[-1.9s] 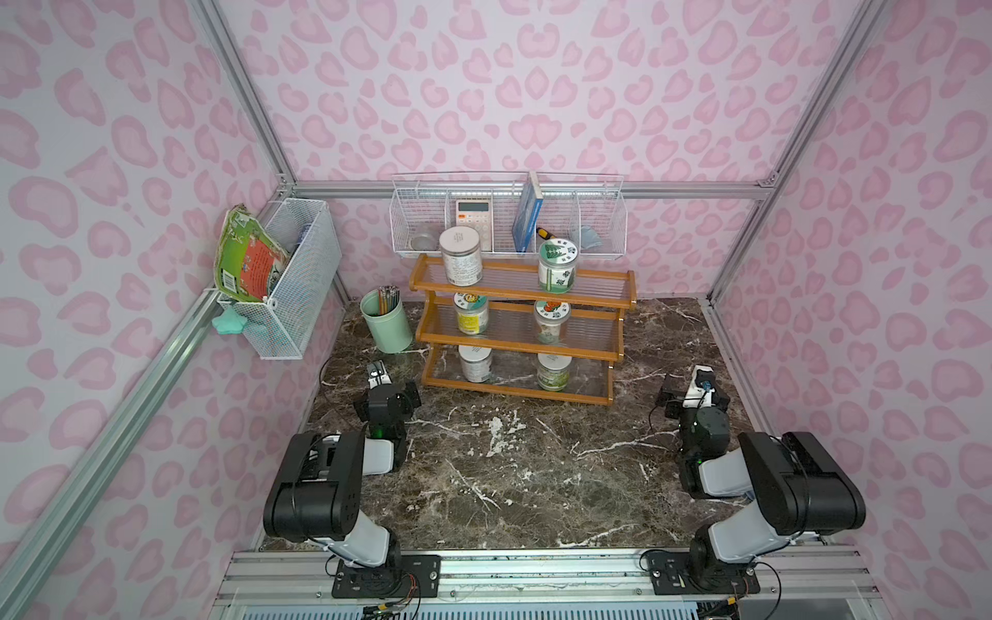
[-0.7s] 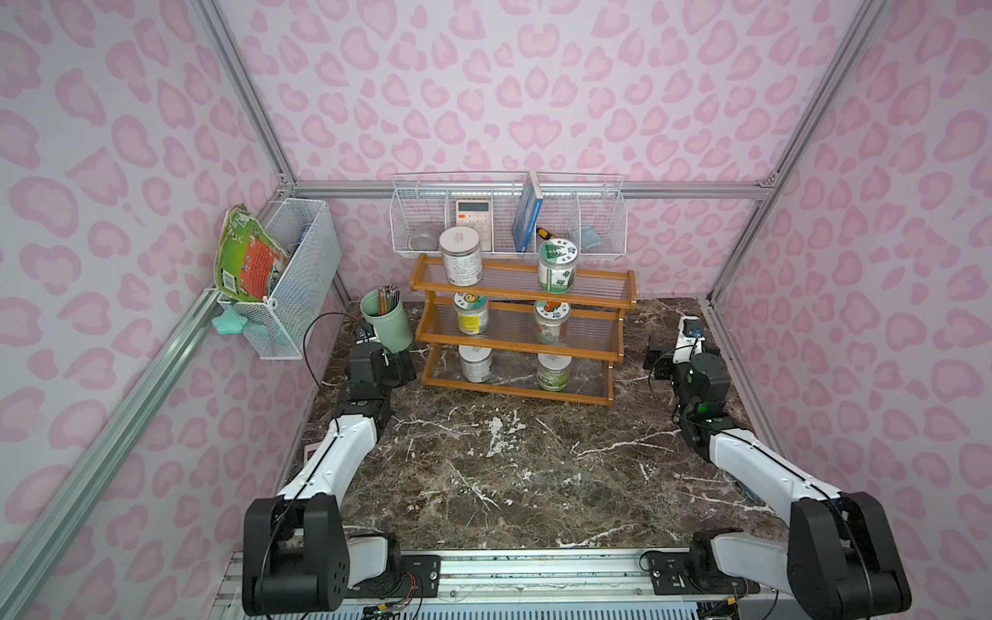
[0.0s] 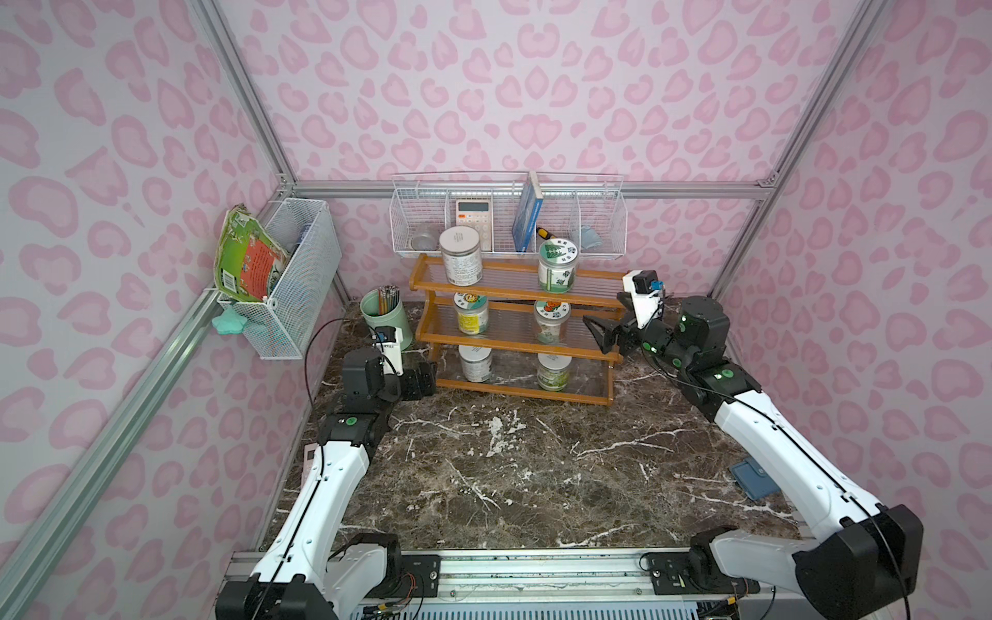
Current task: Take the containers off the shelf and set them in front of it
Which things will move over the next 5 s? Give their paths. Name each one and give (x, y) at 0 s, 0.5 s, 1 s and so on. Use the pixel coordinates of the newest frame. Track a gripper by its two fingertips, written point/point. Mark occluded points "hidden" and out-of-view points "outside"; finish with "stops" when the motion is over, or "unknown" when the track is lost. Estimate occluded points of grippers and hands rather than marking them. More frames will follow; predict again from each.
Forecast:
green-label jar: (558, 265) (558, 265) (558, 265) (558, 265) (559, 264) (561, 262) (575, 269) (585, 332) (591, 400) (592, 425) (588, 429)
robot's left gripper: (401, 366)/(436, 364) (422, 365)/(454, 367) (427, 365)/(457, 368) (427, 366)/(458, 369) (428, 366)/(458, 369) (428, 366)/(458, 369) (428, 366)/(458, 369) (429, 365)/(459, 368) (429, 371)/(460, 374) stops
robot's right gripper: (586, 317)/(619, 296) (568, 286)/(598, 262) (560, 266)/(591, 244) (550, 268)/(580, 245) (546, 267)/(576, 246) (548, 263)/(572, 246) (560, 267)/(586, 248) (575, 339)/(601, 316) (579, 404)/(603, 384) (580, 426)/(604, 411) (576, 430)/(600, 417)

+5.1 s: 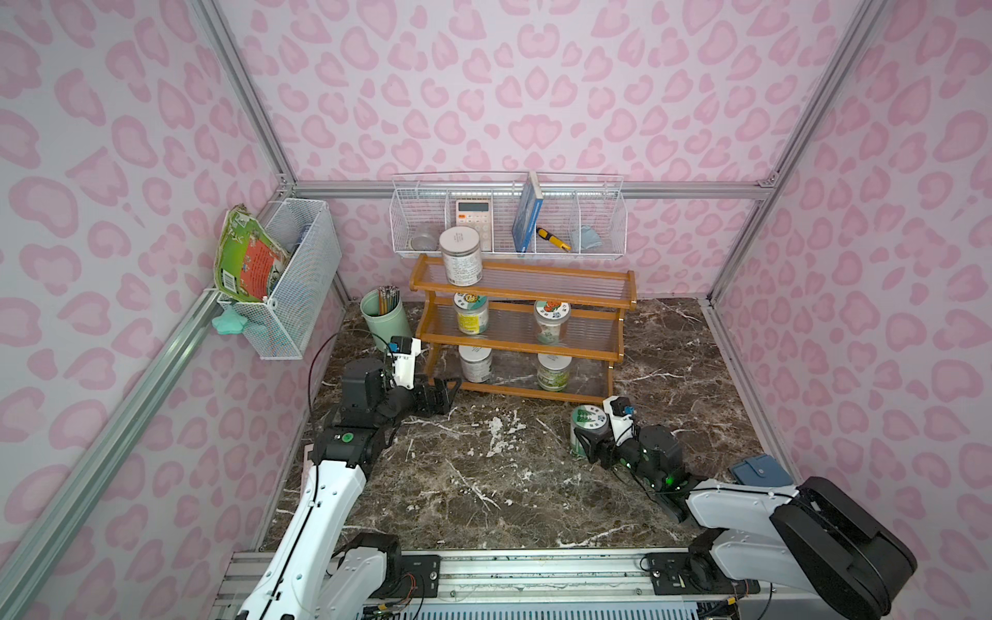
white jar: (460, 256) (460, 256) (460, 256) (460, 256) (460, 256) (460, 256) (460, 256) (460, 256) (462, 255) (468, 268) (498, 333)
robot's left gripper: (428, 377)/(460, 380) (428, 377)/(460, 381) (428, 377)/(461, 380) (425, 316)/(461, 324) (431, 279)/(467, 288) (433, 258)/(469, 269) (439, 249)/(474, 260) (446, 242)/(480, 253) (450, 241)/(479, 250) (455, 248)/(486, 261) (487, 315)/(518, 335)
robot's right gripper: (576, 430)/(601, 416) (576, 428)/(603, 415) (580, 422)/(614, 407) (592, 406)/(628, 389) (592, 403)/(629, 383) (591, 403)/(628, 383) (589, 403)/(625, 383) (587, 404)/(623, 384) (590, 401)/(627, 382) (597, 399)/(635, 380) (603, 398)/(641, 380)

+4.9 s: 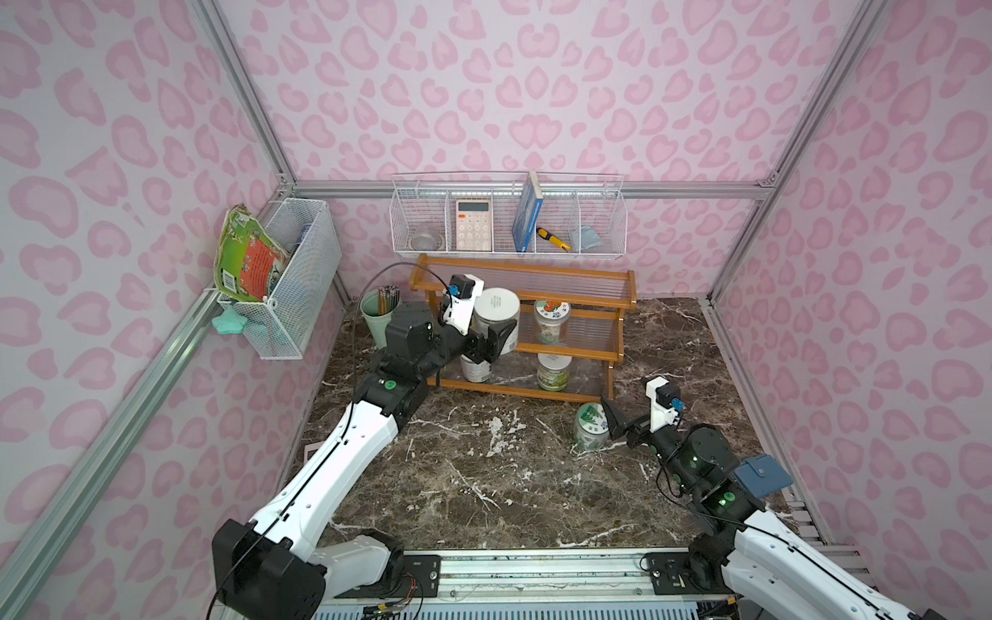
white jar: (496, 321) (508, 382) (520, 404) (520, 411) stops
robot's left gripper: (482, 302)/(514, 321) (495, 366)/(524, 386) (509, 388)/(537, 407) (505, 398)/(533, 415) (506, 396)/(535, 412) (504, 392)/(537, 410) (496, 365)/(534, 383) (449, 347)/(491, 356) (435, 337)/(473, 345) (441, 330)/(476, 338) (441, 317)/(476, 324)

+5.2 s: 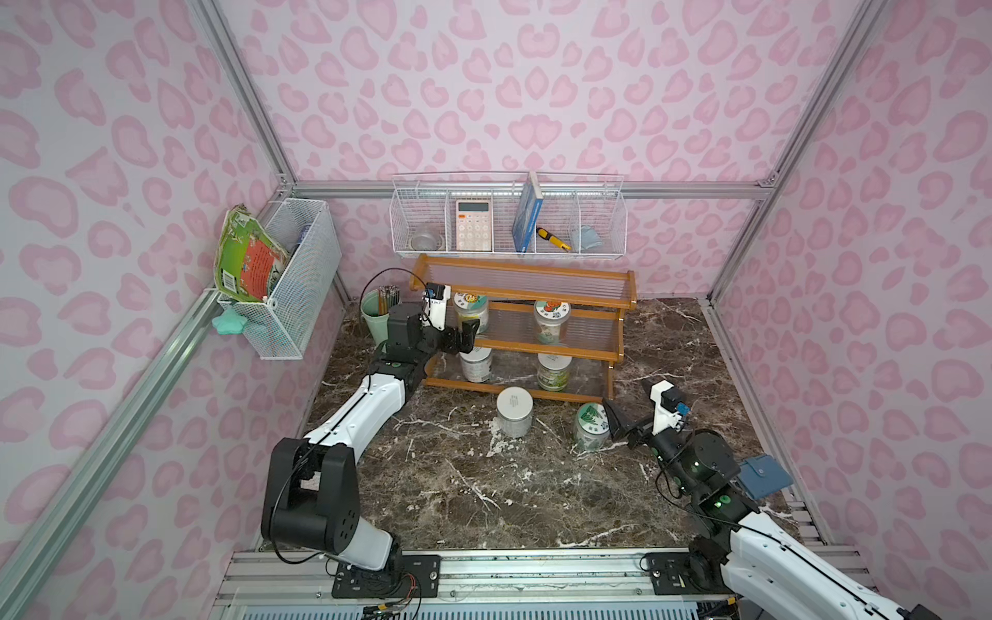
yellow-label jar: (471, 313) (471, 313) (473, 313) (473, 314) (471, 315) (466, 347) (461, 379) (448, 397) stops
robot's left gripper: (444, 313)/(478, 322) (452, 305)/(486, 315) (455, 302)/(490, 311) (457, 297)/(488, 304) (456, 296)/(487, 303) (451, 326)/(484, 334) (444, 368)/(479, 376) (430, 389)/(465, 392) stops

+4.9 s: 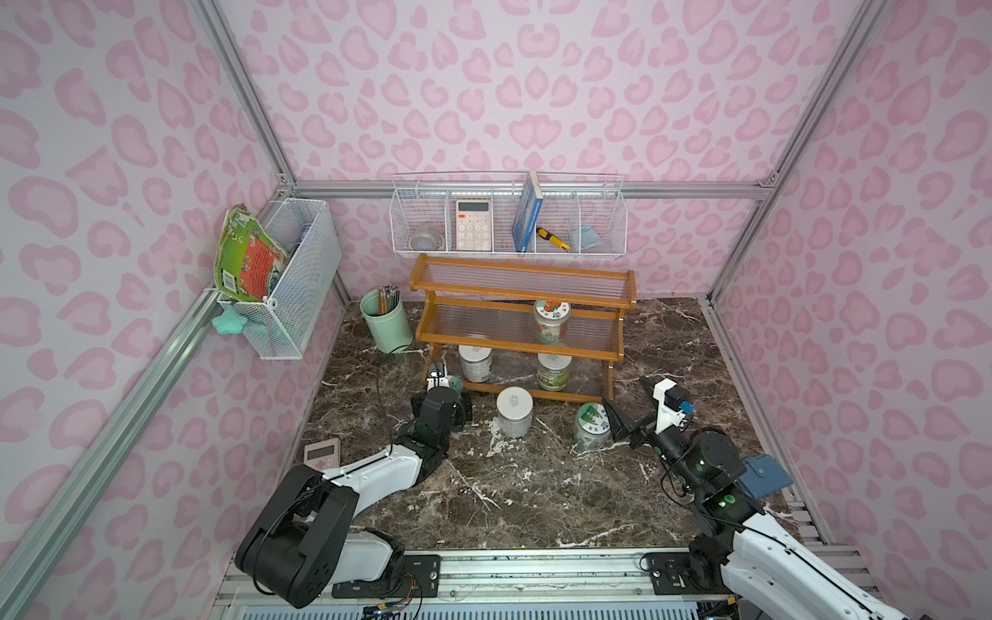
robot's left gripper: (429, 391)/(463, 390) (423, 392)/(457, 386) (420, 398)/(454, 388) (419, 403)/(456, 392) (413, 388)/(452, 375) (424, 369)/(467, 365) (446, 375)/(487, 380) (458, 384)/(495, 390) stops
robot's right gripper: (604, 399)/(639, 379) (606, 397)/(642, 377) (608, 398)/(644, 377) (608, 399)/(644, 378) (599, 392)/(634, 371) (573, 366)/(606, 345) (552, 340)/(584, 320) (541, 327)/(573, 308) (537, 318)/(569, 301) stops

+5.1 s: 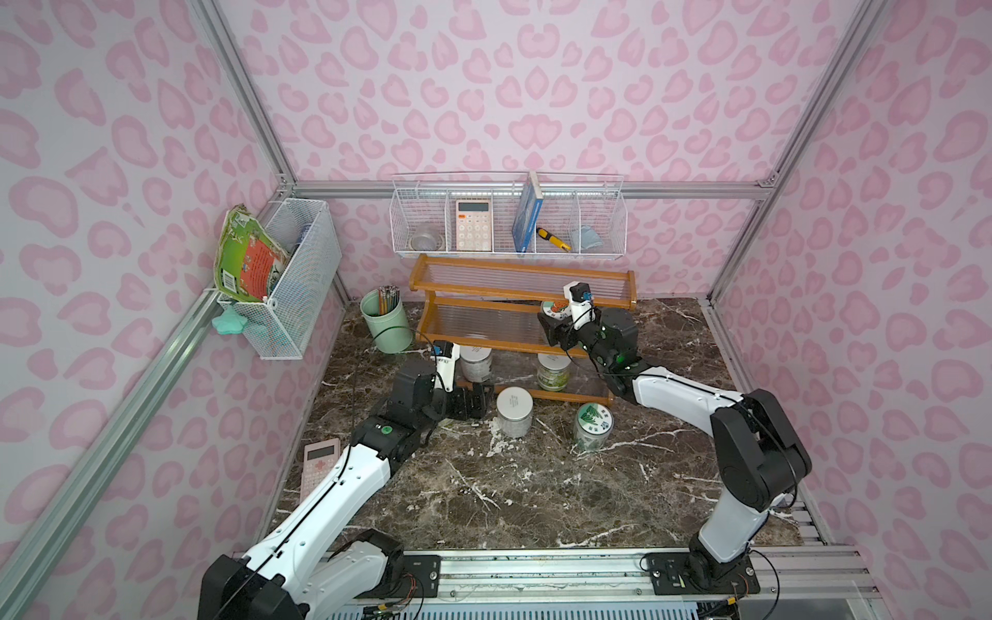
jar with tomato lid: (556, 321) (564, 344) (584, 388) (588, 429) (592, 455) (598, 464) stops
robot's left gripper: (457, 383)/(493, 387) (455, 383)/(491, 386) (452, 386)/(489, 388) (449, 386)/(487, 388) (449, 388)/(486, 390) (448, 390)/(485, 392) (447, 390)/(485, 392) (446, 391)/(484, 393) (446, 390)/(484, 392) (448, 384)/(486, 385) (441, 407)/(479, 404)
robot's right gripper: (539, 314)/(566, 299) (546, 340)/(573, 322) (563, 388)/(591, 364) (564, 432)/(591, 407) (573, 458)/(598, 434) (579, 467)/(606, 446) (580, 458)/(608, 441) (575, 463)/(605, 443) (577, 455)/(609, 434) (566, 407)/(602, 390) (538, 384)/(571, 370)

